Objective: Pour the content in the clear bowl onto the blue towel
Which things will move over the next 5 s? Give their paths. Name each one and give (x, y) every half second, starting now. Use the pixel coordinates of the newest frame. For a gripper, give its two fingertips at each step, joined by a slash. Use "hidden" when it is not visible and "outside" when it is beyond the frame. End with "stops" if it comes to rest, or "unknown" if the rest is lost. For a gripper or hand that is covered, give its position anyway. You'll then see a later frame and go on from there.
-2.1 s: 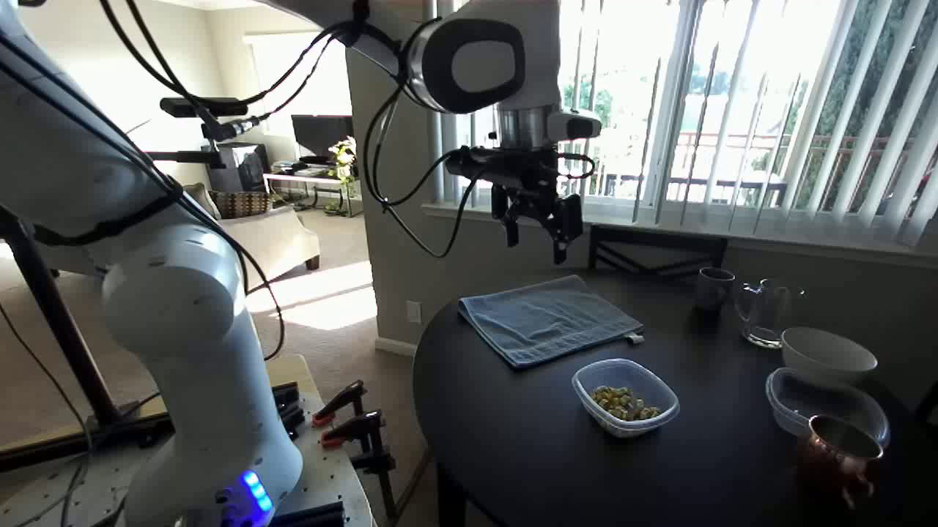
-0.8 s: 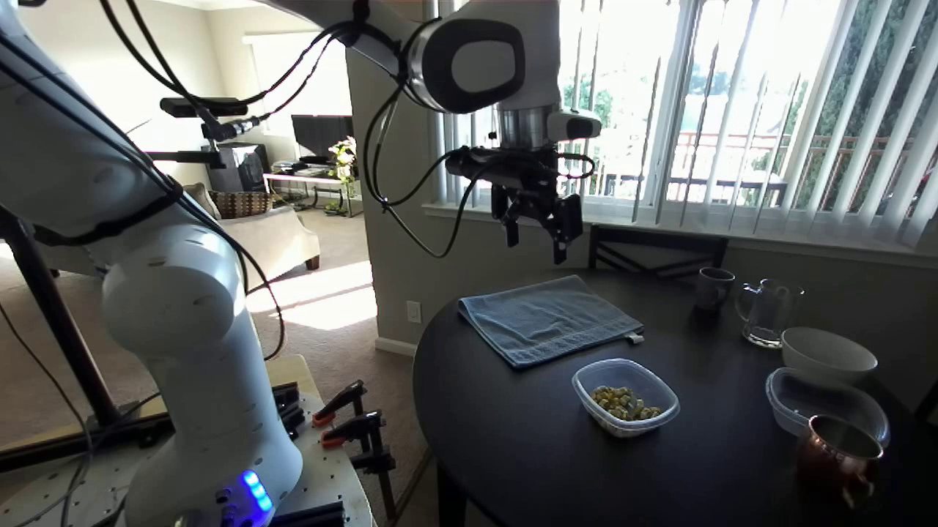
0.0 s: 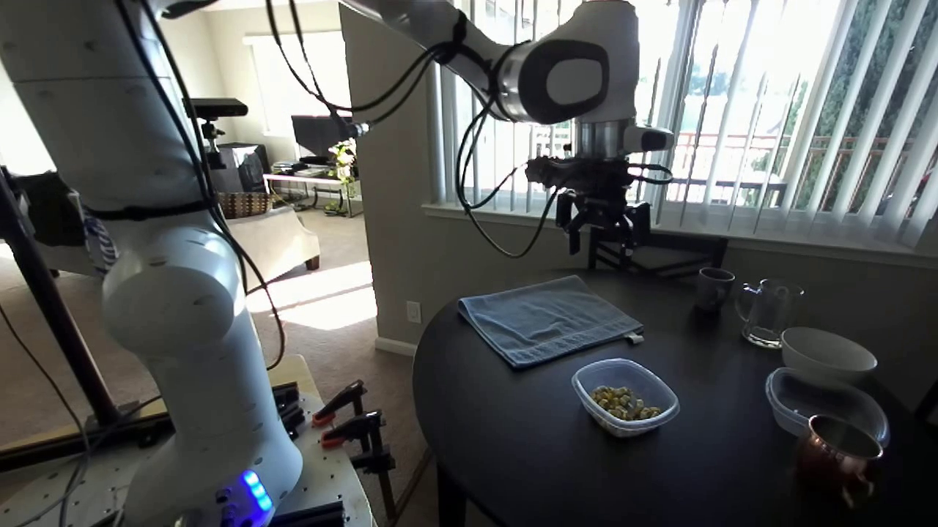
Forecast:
clear plastic bowl: (626, 397) (626, 397) (626, 397) (626, 397) (626, 397) (626, 397) (626, 397) (627, 396) (630, 391) (633, 379) (630, 335)
small yellowish food pieces: (624, 405) (624, 405) (624, 405) (624, 405) (624, 405) (624, 405) (624, 405) (625, 404) (628, 398) (631, 387) (631, 347)
gripper: (622, 269)/(577, 255) (597, 351)/(558, 329) (616, 401)/(577, 371) (614, 397)/(576, 368) (638, 404)/(606, 374) (687, 444)/(655, 410) (678, 437)/(650, 406) (672, 428)/(658, 412) (668, 417)/(665, 413) (668, 405)/(666, 402) (662, 329)/(659, 327)

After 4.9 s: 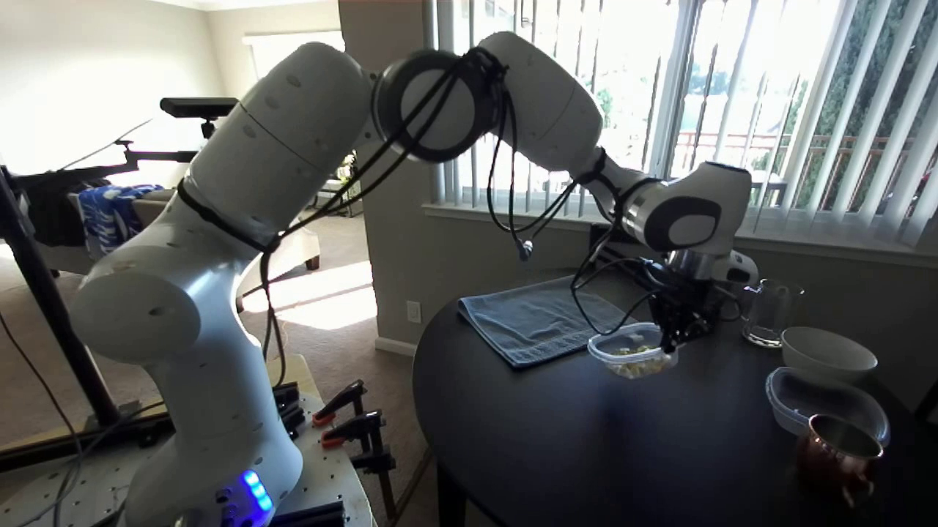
clear plastic bowl: (633, 350) (619, 295) (612, 283) (617, 280) (649, 294) (665, 293) (683, 284) (690, 284) (683, 274) (662, 237) (659, 223)
small yellowish food pieces: (635, 362) (622, 308) (615, 296) (619, 292) (652, 306) (669, 305) (688, 296) (694, 296) (685, 286) (655, 257) (631, 278)
gripper: (668, 353)/(665, 351) (652, 287)/(649, 286) (640, 272)/(638, 272) (638, 264)/(635, 263) (669, 284)/(667, 284) (681, 277)/(678, 277) (703, 266)/(700, 267) (707, 267)/(705, 267) (705, 266)/(702, 266) (669, 209)/(666, 210) (649, 196)/(647, 198)

